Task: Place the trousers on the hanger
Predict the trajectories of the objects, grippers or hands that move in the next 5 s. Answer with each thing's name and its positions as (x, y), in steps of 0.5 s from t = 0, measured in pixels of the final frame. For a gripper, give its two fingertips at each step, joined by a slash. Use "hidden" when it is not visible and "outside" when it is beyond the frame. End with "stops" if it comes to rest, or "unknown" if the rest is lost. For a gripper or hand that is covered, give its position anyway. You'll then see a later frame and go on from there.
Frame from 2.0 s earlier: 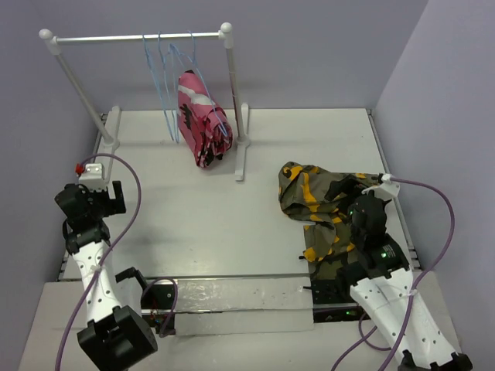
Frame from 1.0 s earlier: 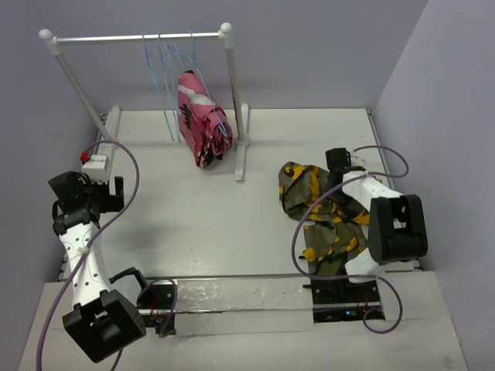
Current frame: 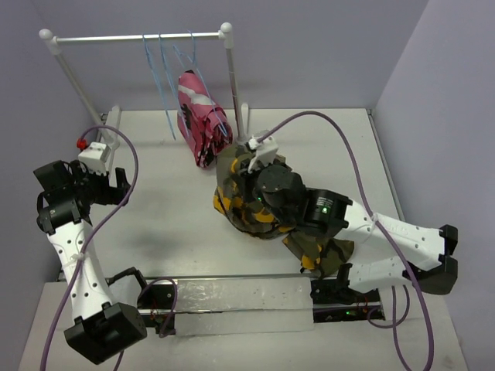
orange and green camouflage trousers: (275, 207) (235, 169) (259, 201) (277, 202) (277, 202) (263, 202) (234, 199) (228, 199) stops
robot's left gripper: (105, 182)/(132, 187) (107, 174)/(133, 181) (136, 170)/(158, 184) (184, 199)/(196, 222) (201, 211)/(211, 233) (180, 208)/(180, 208) (142, 176)/(142, 176) (118, 155)/(141, 170) (113, 217)/(134, 221) (128, 233)/(148, 234) (137, 238)/(137, 238)
robot's right gripper: (234, 172)/(234, 172) (229, 69)/(229, 69) (312, 148)/(315, 148) (311, 180)/(334, 192) (306, 178)/(328, 190) (306, 179)/(327, 190) (301, 186)/(322, 196) (305, 185)/(327, 196) (309, 182)/(331, 193) (312, 186)/(335, 197) (319, 183)/(342, 195)

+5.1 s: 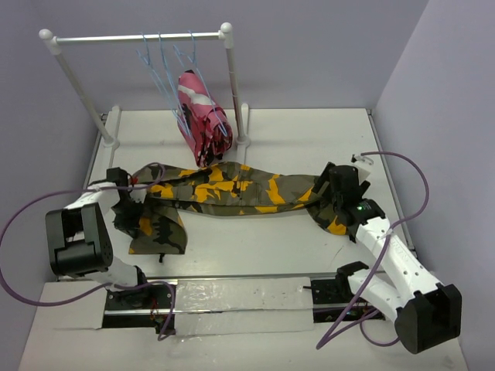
orange and green camouflage trousers: (228, 199) (224, 198) (224, 198) (232, 195) (228, 196) (228, 196) (228, 196) (229, 196) (231, 195) (239, 190) (241, 201)
robot's left gripper: (137, 238)/(137, 238) (113, 232)/(113, 232) (101, 229)/(101, 229) (84, 215)/(84, 215) (80, 210)/(80, 210) (83, 214)/(83, 214) (77, 214)/(93, 216) (74, 254)/(95, 252) stops
robot's right gripper: (320, 183)/(343, 195) (328, 186)/(346, 202) (335, 197)/(338, 199) (350, 149)/(350, 149) (340, 143)/(358, 157) (338, 131)/(354, 145) (331, 142)/(336, 147) (336, 149)/(341, 154) (345, 137)/(351, 143) (354, 87)/(360, 92) (360, 186)/(365, 192)

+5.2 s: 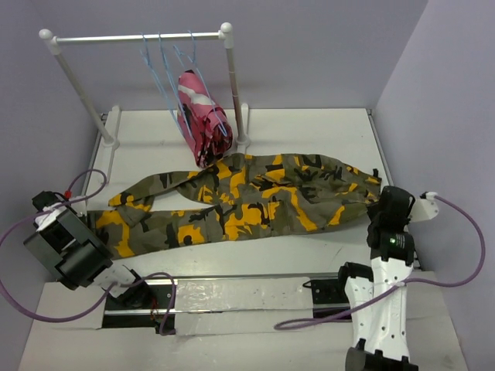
orange and green camouflage trousers: (241, 205) (247, 216) (251, 226) (251, 226) (251, 226) (251, 226) (251, 226) (251, 226) (251, 225) (247, 218) (246, 219)
robot's left gripper: (75, 251)/(94, 248) (70, 249)/(90, 248) (73, 231)/(93, 232) (108, 189)/(124, 195) (118, 188)/(131, 197) (123, 192)/(126, 194) (124, 193)/(124, 193) (122, 193)/(122, 193) (121, 193)/(121, 193) (111, 177)/(111, 177) (96, 163)/(96, 163)
robot's right gripper: (377, 204)/(381, 211) (406, 204)/(408, 213) (406, 197)/(417, 226) (342, 165)/(362, 183) (326, 167)/(343, 183) (344, 166)/(358, 185) (367, 165)/(381, 184) (372, 178)/(384, 192) (375, 187)/(375, 187) (390, 161)/(390, 161) (393, 162)/(393, 162)

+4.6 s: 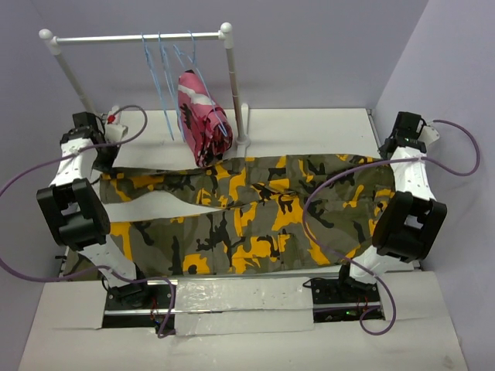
orange and green camouflage trousers: (246, 216) (246, 220) (246, 226) (244, 218) (240, 236) (240, 238) (240, 231) (236, 237) stops
robot's left gripper: (108, 172)/(108, 172) (92, 175)/(92, 175) (77, 191)/(77, 191) (68, 169)/(68, 169) (72, 250)/(72, 250) (55, 240)/(55, 240) (41, 195)/(41, 195) (53, 242)/(53, 242) (48, 260)/(61, 262) (47, 236)/(71, 240) (63, 243)/(73, 243)
robot's right gripper: (388, 159)/(388, 159) (404, 163)/(404, 163) (411, 177)/(411, 177) (408, 160)/(408, 160) (397, 209)/(397, 209) (403, 207)/(403, 207) (396, 183)/(396, 183) (390, 209)/(390, 209) (400, 210)/(401, 235) (355, 181)/(368, 200) (341, 198)/(355, 215)

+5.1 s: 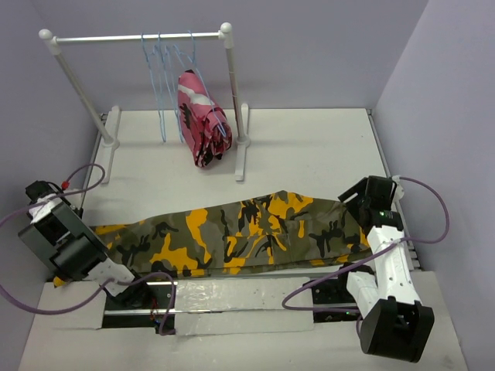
orange and green camouflage trousers: (234, 237) (234, 237) (234, 237) (234, 237) (234, 237) (234, 237) (234, 220) (234, 209) stops
robot's left gripper: (62, 242)/(74, 242) (71, 245)/(71, 245) (67, 230)/(67, 230) (61, 227)/(67, 227) (57, 219)/(71, 219) (87, 250)/(98, 249) (91, 217)/(102, 217) (94, 213)/(106, 214) (83, 220)/(96, 219) (82, 229)/(94, 228) (80, 228)/(92, 226)
robot's right gripper: (342, 198)/(355, 214) (344, 200)/(357, 216) (345, 200)/(358, 217) (344, 206)/(358, 222) (338, 194)/(355, 208) (313, 213)/(327, 226) (321, 172)/(334, 185) (335, 156)/(352, 172) (362, 205)/(372, 229) (366, 216)/(368, 223) (381, 193)/(381, 193)

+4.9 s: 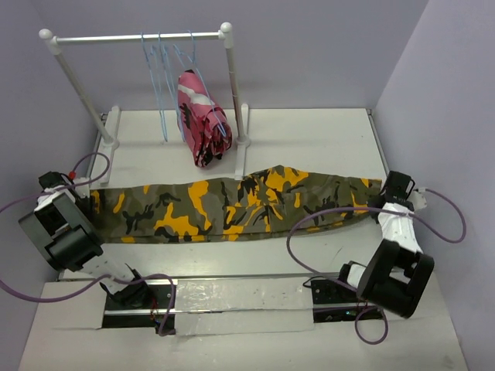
orange and green camouflage trousers: (233, 207) (251, 206) (248, 206) (227, 206) (209, 207) (201, 212) (203, 218) (195, 222) stops
robot's left gripper: (80, 229)/(92, 228) (90, 213)/(102, 212) (117, 208)/(128, 208) (120, 215)/(131, 215) (123, 218)/(133, 218) (125, 216)/(132, 217) (108, 217)/(116, 216) (98, 212)/(108, 211) (91, 203)/(105, 200) (106, 240)/(119, 235) (107, 242)/(117, 239)
robot's right gripper: (372, 210)/(372, 210) (402, 148)/(402, 148) (327, 136)/(328, 136) (241, 155)/(241, 155) (194, 154)/(195, 153) (154, 176)/(155, 176) (141, 204)/(142, 204) (114, 232)/(136, 210) (133, 223)/(156, 199) (213, 203)/(237, 193) (252, 200)/(274, 201)

